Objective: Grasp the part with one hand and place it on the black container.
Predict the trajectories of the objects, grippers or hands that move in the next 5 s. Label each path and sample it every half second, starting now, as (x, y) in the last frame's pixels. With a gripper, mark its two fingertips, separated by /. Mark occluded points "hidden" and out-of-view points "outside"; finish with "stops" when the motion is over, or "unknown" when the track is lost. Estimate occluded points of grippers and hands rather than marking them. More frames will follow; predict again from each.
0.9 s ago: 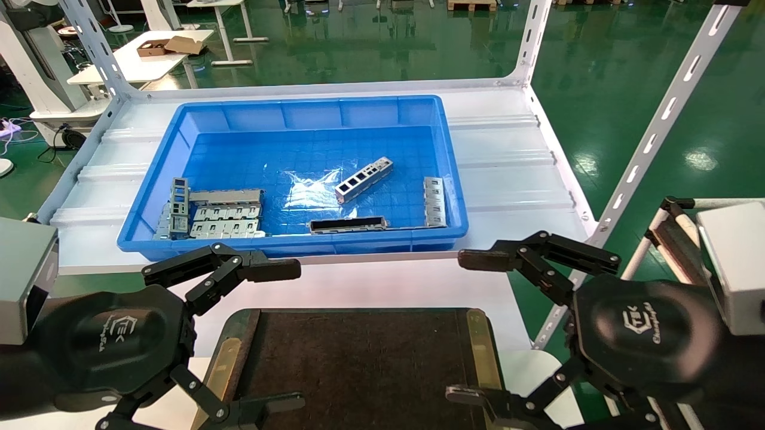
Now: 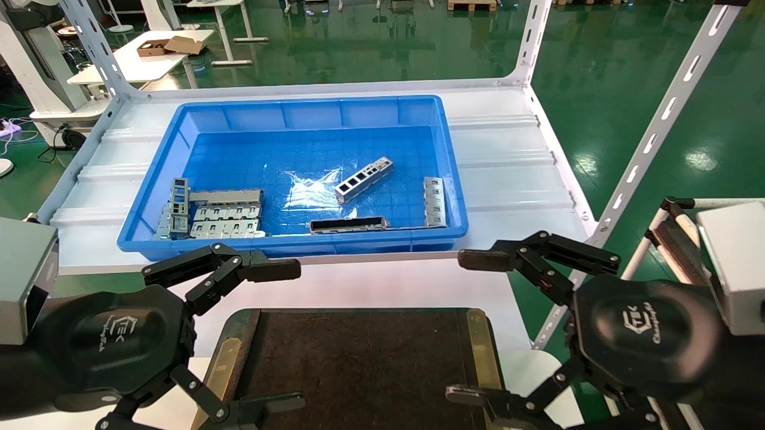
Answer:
silver perforated metal part: (363, 179) (363, 179) (363, 179) (363, 179) (363, 179) (363, 179) (363, 179) (364, 179) (365, 176) (369, 166) (379, 167)
robot's left gripper: (284, 391)/(284, 284) (292, 371)/(288, 270) (329, 289)/(309, 219) (351, 211)/(322, 167) (365, 177)/(335, 144) (370, 181)/(341, 150) (362, 192)/(333, 163) (359, 195)/(333, 172) (356, 195)/(341, 181) (358, 172)/(351, 167) (371, 148)/(364, 142)
robot's right gripper: (459, 395)/(459, 258) (459, 395)/(459, 258) (459, 395)/(459, 258) (459, 395)/(459, 258) (459, 395)/(459, 258) (459, 395)/(459, 258) (459, 394)/(459, 258) (451, 382)/(452, 265) (437, 352)/(439, 286) (433, 327)/(434, 306) (432, 320)/(433, 313)

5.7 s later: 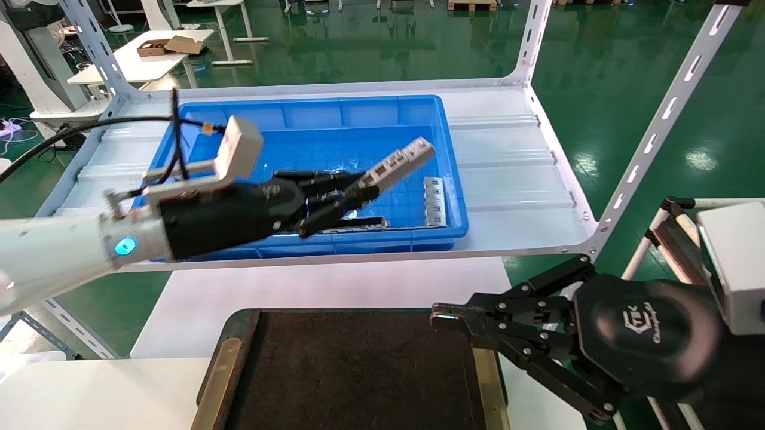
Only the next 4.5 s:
silver perforated metal part: (392, 168) (402, 316) (382, 369) (371, 360) (362, 343) (363, 346) (367, 352) (368, 352) stops
robot's left gripper: (373, 189)/(368, 181) (369, 322)/(366, 310) (353, 396)/(348, 386) (359, 373)/(352, 369) (356, 360)/(348, 360) (362, 367)/(354, 367) (366, 373)/(358, 373) (366, 374)/(358, 374) (369, 370)/(359, 370) (365, 360)/(346, 357)
robot's right gripper: (432, 320)/(433, 313) (432, 320)/(433, 313) (432, 320)/(433, 313) (432, 320)/(433, 313) (432, 320)/(433, 313) (432, 320)/(432, 313) (432, 320)/(432, 313) (432, 320)/(432, 313) (432, 323)/(433, 310) (435, 343)/(436, 293)

